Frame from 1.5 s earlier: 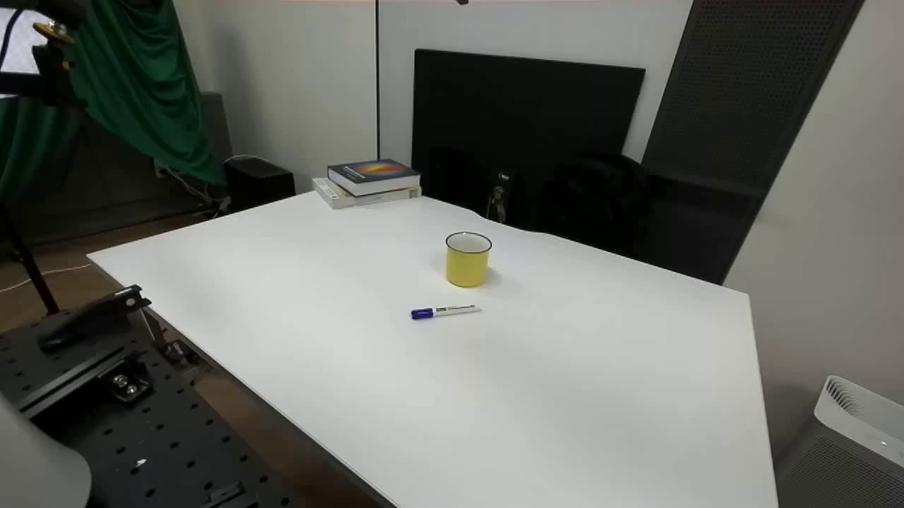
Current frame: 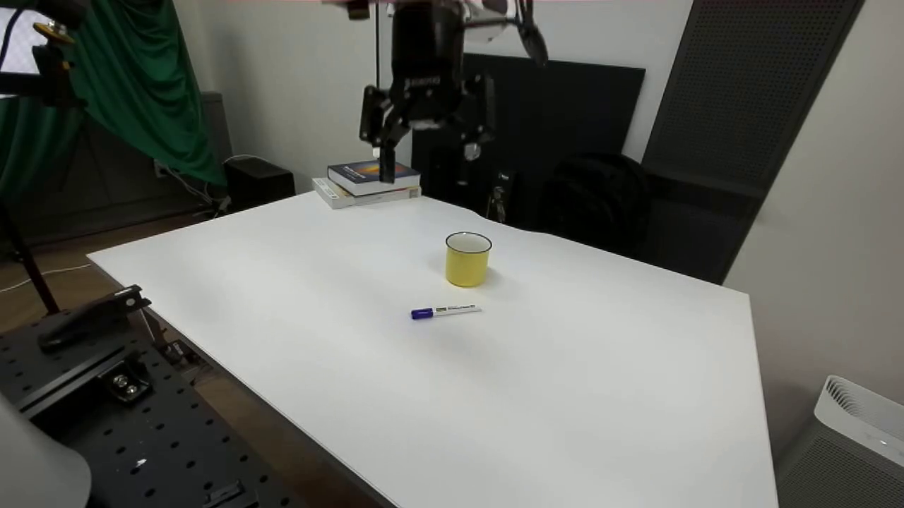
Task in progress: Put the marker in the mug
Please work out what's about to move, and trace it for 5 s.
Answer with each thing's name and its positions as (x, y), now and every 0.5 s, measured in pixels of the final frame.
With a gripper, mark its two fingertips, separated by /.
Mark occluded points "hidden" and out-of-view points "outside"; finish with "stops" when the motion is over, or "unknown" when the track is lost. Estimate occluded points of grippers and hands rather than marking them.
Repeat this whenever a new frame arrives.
gripper: (463, 182)/(394, 182) (453, 253)/(406, 244) (478, 281)/(442, 271) (497, 297)/(463, 286) (497, 296)/(463, 285) (495, 296)/(462, 284) (487, 305)/(458, 289) (493, 315)/(465, 296) (484, 316)/(463, 294) (470, 310)/(455, 292) (468, 311)/(462, 304)

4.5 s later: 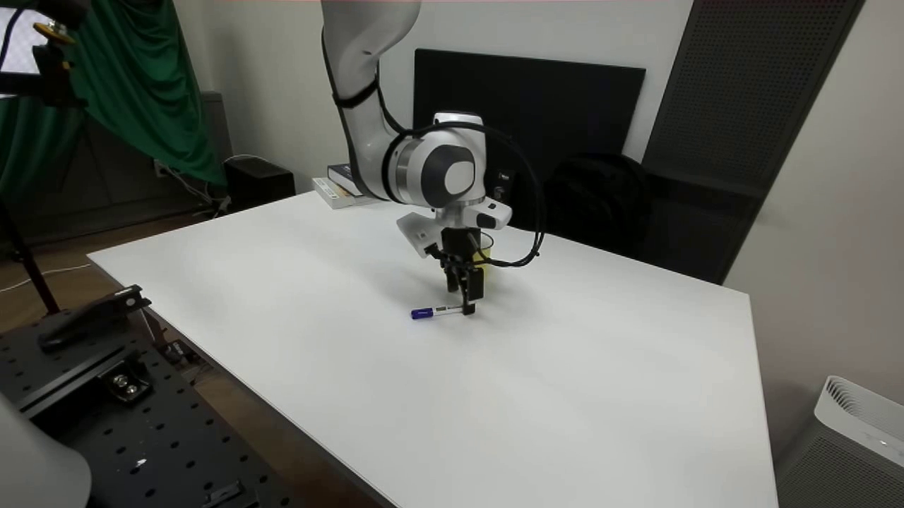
white marker with blue cap: (446, 312) (446, 307) (456, 299) (473, 268) (480, 227) (490, 208) (494, 218) (484, 241) (476, 248) (468, 247) (465, 247)
gripper: (471, 311)/(455, 292) (468, 310)/(462, 303) (473, 311)/(468, 307) (498, 269)/(492, 267) (506, 214)/(499, 215) (506, 194)/(500, 194) (510, 204)/(504, 204) (495, 227)/(490, 227) (496, 226)/(481, 228) (479, 215)/(453, 218) (456, 224)/(424, 224)

